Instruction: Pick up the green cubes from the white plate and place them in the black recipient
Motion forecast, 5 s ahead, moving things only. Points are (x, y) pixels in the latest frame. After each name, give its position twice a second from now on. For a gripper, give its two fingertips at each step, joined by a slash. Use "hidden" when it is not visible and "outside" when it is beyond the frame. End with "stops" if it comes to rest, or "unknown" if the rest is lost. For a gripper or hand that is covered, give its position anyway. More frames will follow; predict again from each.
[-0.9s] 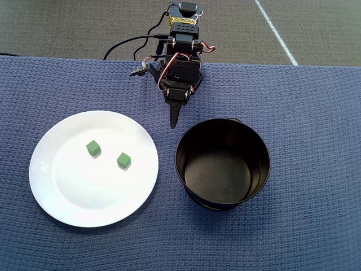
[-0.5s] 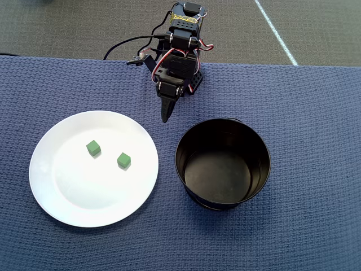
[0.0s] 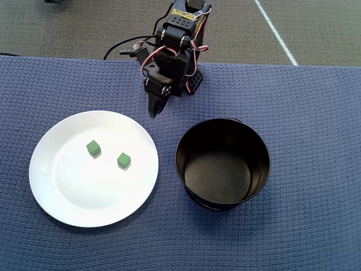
green cube: (124, 160) (124, 160) (124, 160) (126, 158) (135, 148) (144, 137) (156, 136) (172, 150) (188, 163) (192, 165) (192, 165)
gripper: (157, 115)/(157, 115) (138, 131)/(133, 135) (128, 145)/(121, 151) (124, 154)/(118, 160) (124, 155)/(122, 157) (126, 139)/(124, 141) (177, 143)/(176, 144) (211, 153)/(210, 162) (120, 138)/(119, 138) (105, 137)/(100, 139) (104, 137)/(93, 145)

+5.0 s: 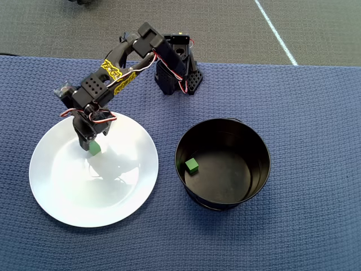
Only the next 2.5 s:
green cube: (94, 148) (100, 142) (99, 130) (171, 144) (205, 178) (227, 191)
gripper: (104, 137)/(93, 145) (102, 138)/(100, 140) (92, 128)/(90, 129) (180, 140)/(179, 141) (199, 143)/(199, 152) (182, 104)/(182, 104)

